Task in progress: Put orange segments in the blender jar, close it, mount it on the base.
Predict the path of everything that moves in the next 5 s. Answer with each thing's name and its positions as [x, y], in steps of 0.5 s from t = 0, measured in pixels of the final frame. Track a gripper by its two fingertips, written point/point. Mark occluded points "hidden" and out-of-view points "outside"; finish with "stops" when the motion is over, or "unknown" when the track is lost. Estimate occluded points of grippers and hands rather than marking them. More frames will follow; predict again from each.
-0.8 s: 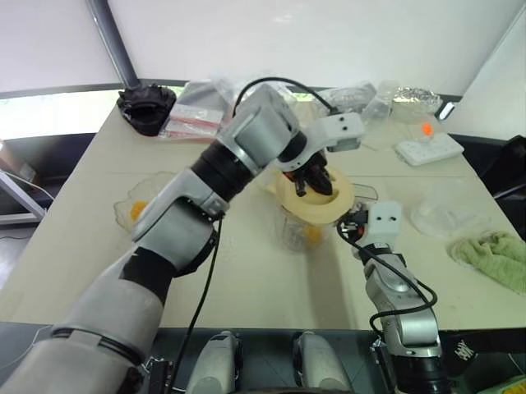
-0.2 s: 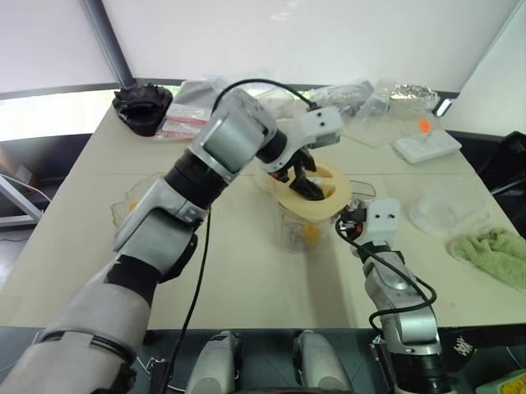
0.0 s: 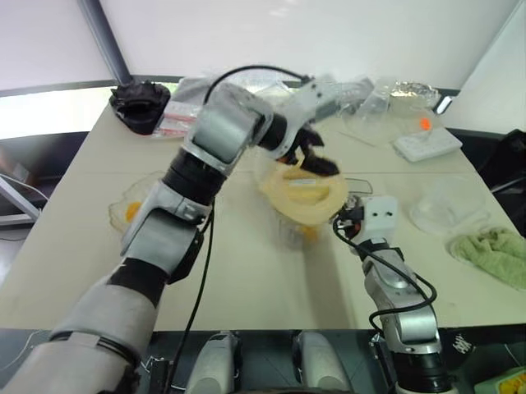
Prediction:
clear blender jar: [308, 211] [308, 211] [312, 204] [333, 128] [309, 96] [288, 71] [278, 80] [279, 84] [284, 92] [287, 99] [286, 94]
beige blender lid: [307, 191] [306, 190] [312, 179] [343, 84] [314, 45] [288, 17] [277, 25] [279, 29] [285, 41] [291, 52] [288, 47]
orange segments: [311, 234] [311, 234] [315, 223] [325, 158] [310, 126] [294, 100] [286, 105] [287, 109] [290, 117] stops
left gripper: [339, 172]/[323, 145] [302, 124]/[279, 102] [195, 100]/[164, 86] [248, 193]/[226, 171] [247, 208]/[225, 185] [246, 221]/[223, 196] [238, 219]/[215, 195] [239, 217]/[216, 192] [242, 219]/[220, 194] [246, 221]/[224, 196] [251, 220]/[228, 194]
right gripper: [346, 200]/[357, 197] [345, 199]/[356, 195] [349, 189]/[360, 185] [374, 117]/[385, 111] [346, 80]/[357, 74] [321, 50]/[331, 45] [311, 58]/[321, 53] [314, 64]/[325, 58] [317, 76]/[328, 70] [320, 87]/[332, 80] [314, 115]/[339, 105]

